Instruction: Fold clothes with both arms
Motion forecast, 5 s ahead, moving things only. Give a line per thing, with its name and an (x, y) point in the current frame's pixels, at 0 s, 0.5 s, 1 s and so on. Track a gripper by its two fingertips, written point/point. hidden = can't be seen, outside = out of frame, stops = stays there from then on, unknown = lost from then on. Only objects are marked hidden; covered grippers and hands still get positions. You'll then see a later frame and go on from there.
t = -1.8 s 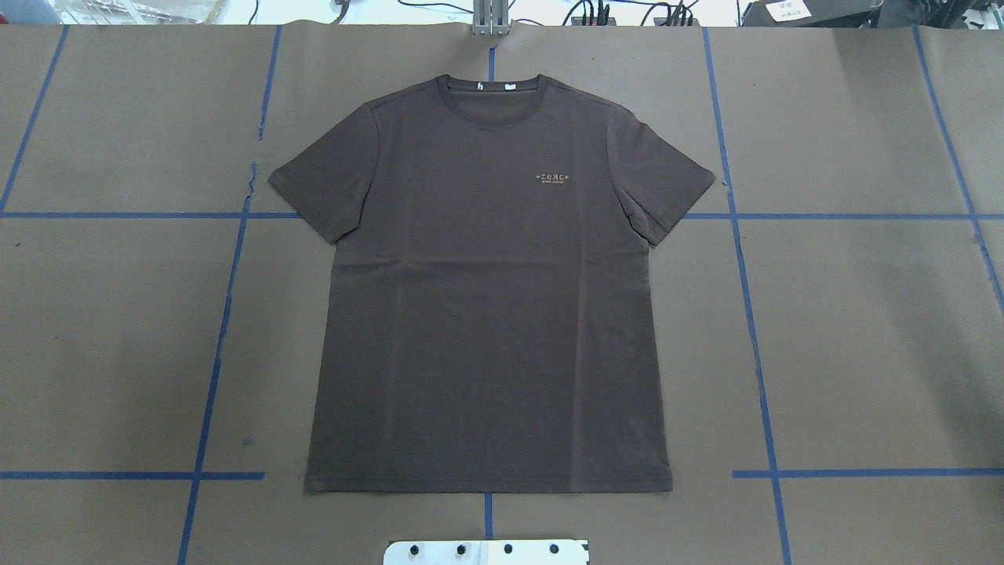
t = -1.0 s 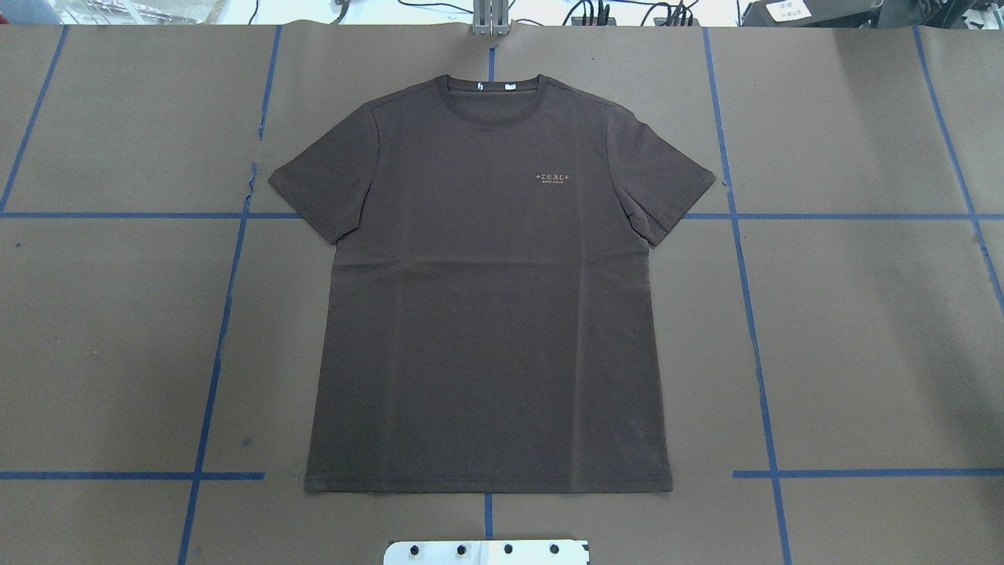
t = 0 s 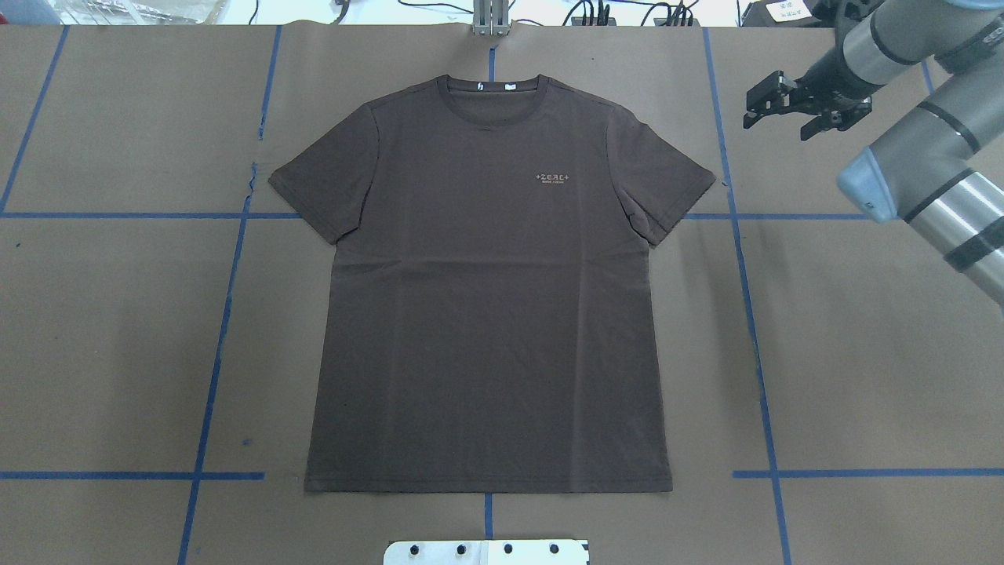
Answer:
robot's left gripper: outside outside outside outside outside outside outside outside (132, 136)/(185, 134) (228, 156)/(276, 148) (256, 173)/(295, 167)
robot's right gripper: (746, 127)/(799, 137) (695, 140)/(741, 157) (690, 165)/(731, 179) (693, 172)/(723, 182) (691, 168)/(692, 169) (607, 150)/(608, 151) (569, 145)/(575, 147) (569, 135)/(615, 155) (669, 143)/(720, 171) (713, 152)/(763, 182) (716, 155)/(766, 185)

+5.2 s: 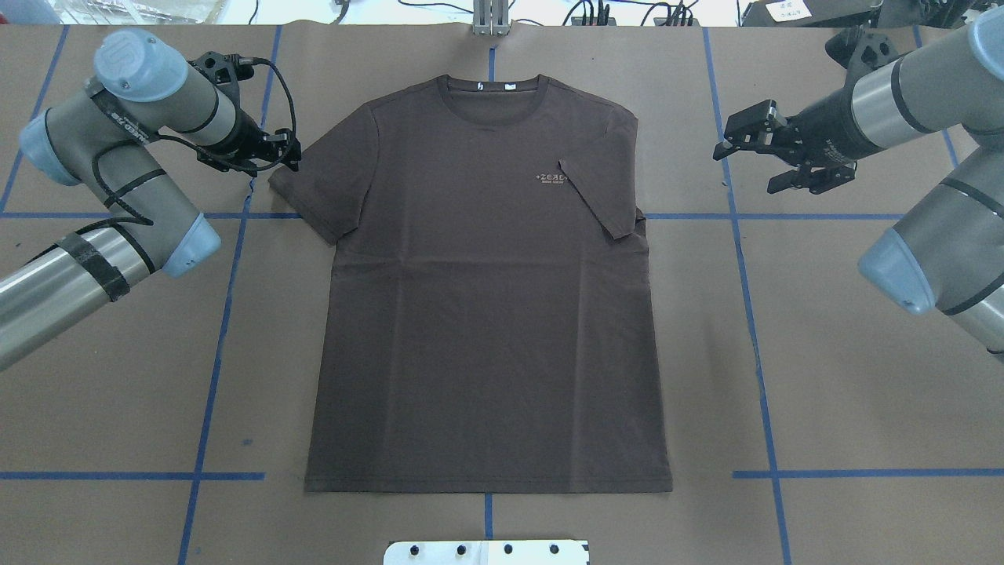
robot's left gripper: (260, 177)/(295, 173) (266, 180)/(290, 178) (292, 171)/(293, 171) (354, 144)/(355, 144) (399, 165)/(400, 165) (398, 172)/(432, 159) (370, 217)/(419, 197) (362, 222)/(412, 202) (363, 223)/(412, 202) (360, 222)/(410, 201) (349, 228)/(398, 207)
robot's right gripper: (715, 154)/(765, 185) (712, 156)/(762, 186) (709, 156)/(760, 186) (700, 160)/(751, 189) (689, 165)/(740, 193) (642, 205)/(692, 235) (584, 352)/(634, 388) (615, 447)/(660, 484) (643, 461)/(684, 494) (654, 472)/(675, 489) (661, 479)/(668, 485)

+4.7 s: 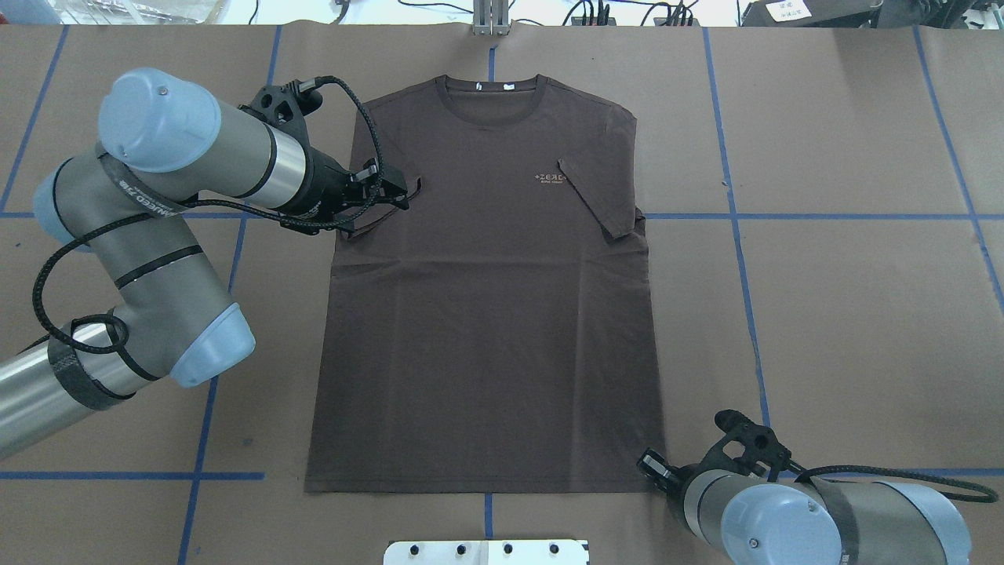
dark brown T-shirt: (489, 293) (489, 293) (489, 293) (489, 293) (489, 293) (489, 293) (489, 293) (489, 295) (489, 304) (489, 314) (489, 301)
robot's left gripper: (355, 225)/(405, 204) (347, 229)/(395, 209) (338, 291)/(386, 269) (326, 418)/(374, 395) (307, 473)/(354, 450) (298, 484)/(341, 462) (294, 485)/(332, 467) (300, 486)/(329, 472) (322, 483)/(323, 483) (330, 523)/(331, 522) (339, 437)/(341, 436)
robot's right gripper: (656, 473)/(675, 488) (663, 482)/(664, 482) (658, 478)/(659, 479) (657, 471)/(658, 472) (657, 470)/(658, 471) (656, 470)/(657, 471) (656, 470)/(657, 471) (657, 470)/(658, 471) (656, 470)/(657, 471) (676, 488)/(677, 489) (653, 409)/(654, 410)

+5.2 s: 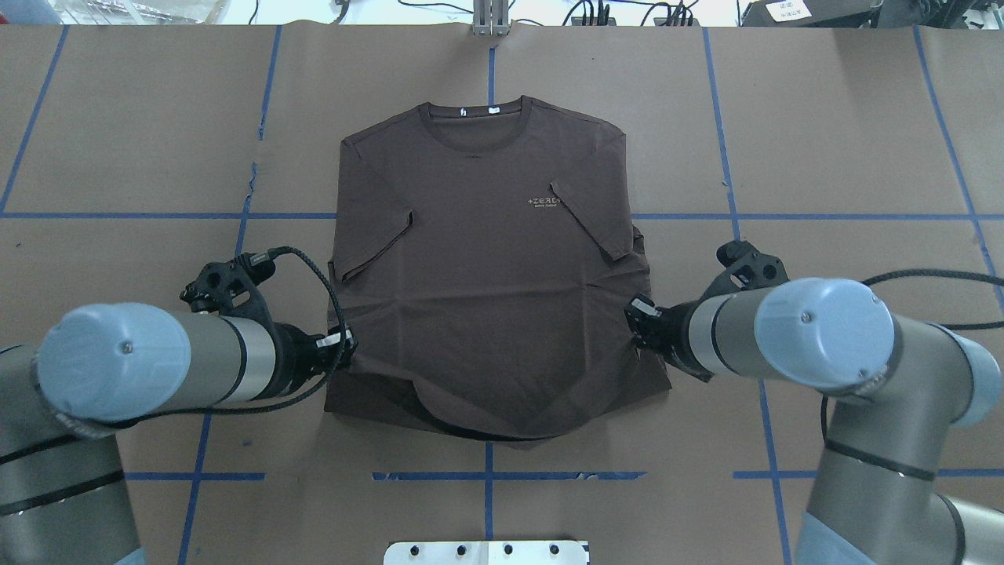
dark brown T-shirt: (489, 276) (489, 235) (488, 211) (488, 206) (488, 203) (488, 202) (488, 202) (488, 202) (488, 202) (497, 214) (550, 292)
robot's left gripper: (344, 356)/(345, 356) (338, 223)/(339, 223) (329, 151)/(330, 150) (326, 144)/(327, 144) (324, 143)/(330, 140) (320, 153)/(341, 142) (312, 169)/(334, 157) (312, 169)/(335, 158) (314, 165)/(336, 154) stops
robot's right gripper: (639, 337)/(639, 338) (628, 195)/(629, 196) (635, 126)/(636, 127) (633, 113)/(634, 113) (627, 109)/(629, 111) (603, 114)/(633, 139) (615, 222)/(647, 252) (630, 248)/(662, 277) (637, 257)/(659, 278) (647, 280)/(648, 281) (691, 434)/(692, 435)

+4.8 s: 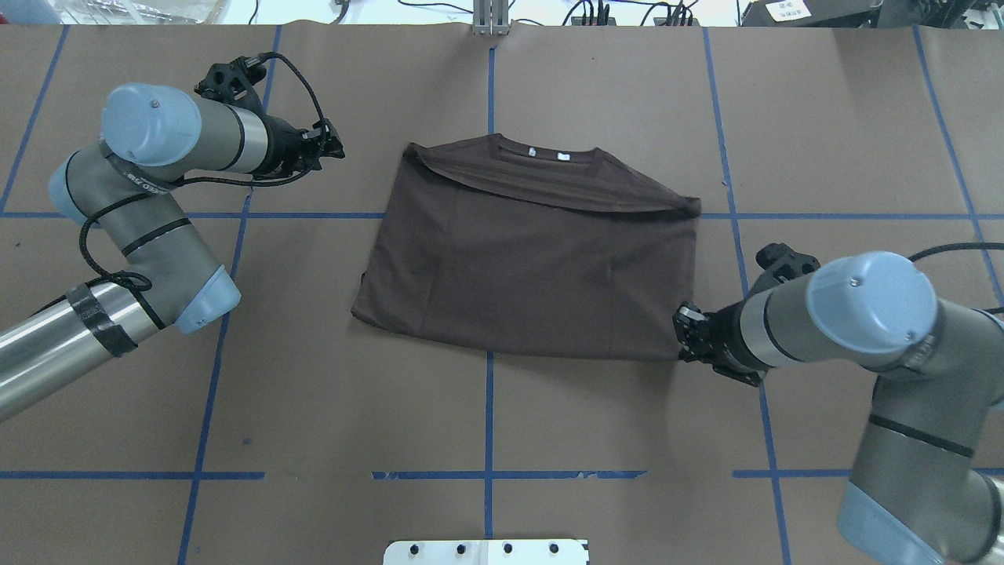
dark brown T-shirt: (532, 253) (582, 361) (587, 381) (587, 389) (587, 389) (586, 389) (584, 388) (583, 387) (561, 365) (525, 327) (490, 289)
robot's left gripper: (320, 164)/(342, 153) (328, 175)/(350, 164) (350, 212)/(372, 198) (370, 338)/(392, 323) (381, 368)/(404, 354) (380, 370)/(402, 357) (382, 368)/(403, 357) (395, 357)/(398, 356) (363, 296)/(365, 296) (363, 191)/(364, 190) (387, 119)/(388, 119)
robot's right gripper: (682, 356)/(683, 356) outside (680, 542)/(729, 563) (668, 406)/(729, 446) (671, 387)/(730, 427) (673, 387)/(732, 427) (673, 387)/(732, 427) (674, 387)/(733, 428) (665, 386)/(723, 427) (597, 365)/(653, 407) (571, 350)/(625, 392)

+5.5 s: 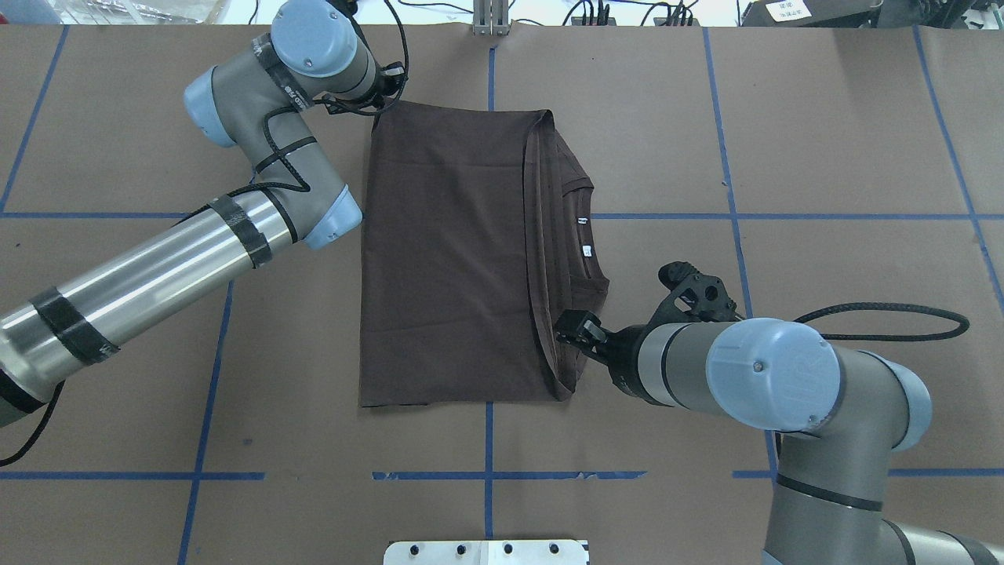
robot's left gripper: (377, 104)/(379, 103) (343, 123)/(367, 112) (336, 134)/(360, 123) (336, 136)/(360, 125) (340, 139)/(364, 128) (340, 137)/(365, 125) (339, 138)/(364, 126) (342, 137)/(367, 124) (341, 139)/(366, 126) stops
robot's right gripper: (563, 336)/(615, 376) (545, 349)/(600, 372) (542, 359)/(601, 364) (556, 364)/(615, 363) (608, 370)/(668, 364) (561, 321)/(619, 317) (548, 278)/(604, 275) (575, 263)/(630, 257) (545, 283)/(589, 297) (530, 332)/(567, 356) (535, 347)/(571, 371)

